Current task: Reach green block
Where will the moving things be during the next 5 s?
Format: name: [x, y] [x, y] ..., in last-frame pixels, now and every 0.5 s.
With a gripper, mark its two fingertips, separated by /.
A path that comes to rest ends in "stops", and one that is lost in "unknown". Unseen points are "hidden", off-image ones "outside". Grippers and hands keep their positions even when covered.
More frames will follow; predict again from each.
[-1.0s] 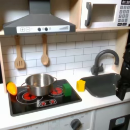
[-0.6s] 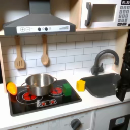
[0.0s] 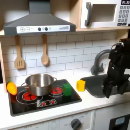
gripper: [107, 96]/[118, 93] [98, 93]/[109, 90] [88, 90]/[99, 88] [80, 87]/[91, 85] [74, 84]/[84, 82] [68, 83]/[79, 81] [65, 83]/[75, 81] [63, 85]/[73, 83] [61, 88]/[71, 86] [61, 90]/[70, 88] [60, 92]/[70, 91]

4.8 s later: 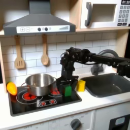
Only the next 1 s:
gripper: [60, 91]/[70, 90] [60, 94]/[70, 92] [60, 95]/[69, 93]

